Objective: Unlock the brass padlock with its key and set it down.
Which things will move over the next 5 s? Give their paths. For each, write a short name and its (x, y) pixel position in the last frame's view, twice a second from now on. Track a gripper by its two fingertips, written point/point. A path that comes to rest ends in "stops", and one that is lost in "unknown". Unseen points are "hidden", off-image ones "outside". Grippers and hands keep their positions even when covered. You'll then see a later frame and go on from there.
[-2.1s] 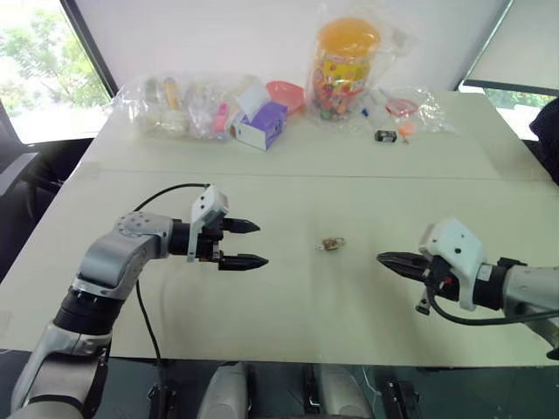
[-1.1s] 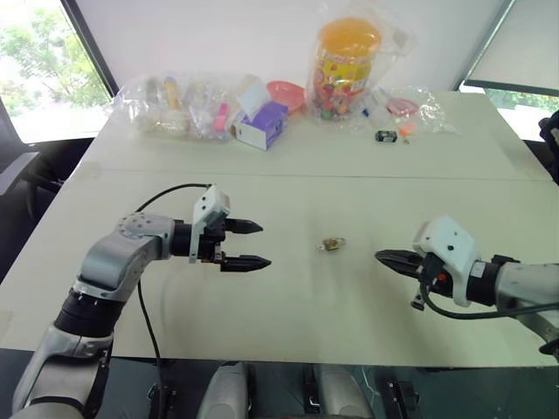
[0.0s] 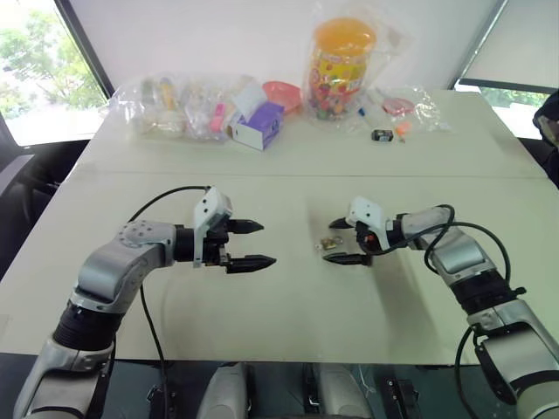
brass padlock: (330, 243) (327, 231) (323, 214) (313, 210) (310, 208) (310, 211) (309, 214) (309, 217) (309, 221) (308, 226) (312, 219)
small silver key: (319, 246) (314, 230) (307, 215) (297, 210) (293, 208) (293, 211) (293, 213) (293, 217) (293, 222) (293, 228) (296, 221)
left gripper: (265, 227)/(277, 260) (269, 218)/(281, 249) (279, 205)/(289, 231) (289, 203)/(297, 221) (294, 209)/(299, 214) (294, 210)/(298, 214) (294, 211)/(297, 215) (295, 215)/(296, 219) (295, 221)/(296, 224) (295, 226)/(296, 229) (299, 220)/(301, 223)
right gripper: (328, 226)/(322, 258) (321, 225)/(318, 236) (315, 207)/(313, 220) (305, 201)/(305, 217) (301, 198)/(301, 215) (301, 201)/(301, 218) (301, 204)/(301, 220) (300, 207)/(301, 222) (300, 212)/(299, 226) (300, 216)/(297, 230) (303, 210)/(303, 226)

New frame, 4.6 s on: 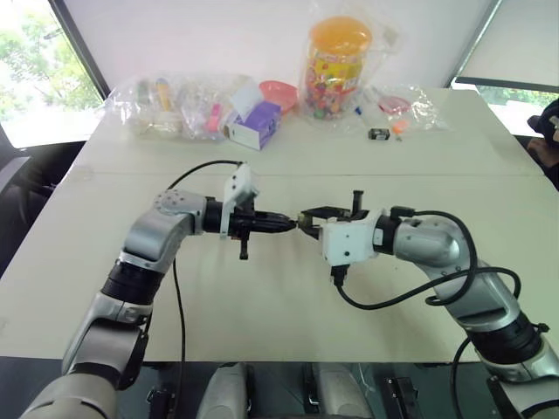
brass padlock: (309, 221) (312, 218) (316, 216) (316, 216) (315, 216) (310, 214) (300, 213) (300, 221) (300, 222) (299, 222) (305, 229)
left gripper: (295, 223)/(297, 225) (300, 220)/(303, 223) (306, 217)/(308, 220) (309, 216)/(312, 220) (313, 214)/(315, 219) (309, 212)/(312, 217) (299, 211)/(302, 216) (298, 219)/(301, 225) (299, 220)/(303, 226) (301, 220)/(304, 226) (307, 227)/(310, 231)
right gripper: (300, 212)/(300, 227) (304, 209)/(304, 225) (307, 207)/(308, 224) (307, 206)/(308, 224) (305, 207)/(307, 225) (305, 204)/(306, 232) (306, 203)/(305, 242) (311, 212)/(308, 222) (306, 213)/(305, 216) (308, 219)/(307, 222) (327, 229)/(326, 232)

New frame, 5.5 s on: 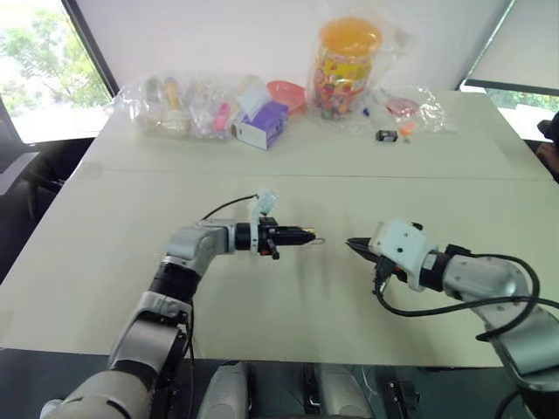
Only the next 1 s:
brass padlock: (312, 237) (324, 237) (319, 234)
left gripper: (313, 233)/(316, 237) (326, 231)/(333, 236) (302, 222)/(315, 236)

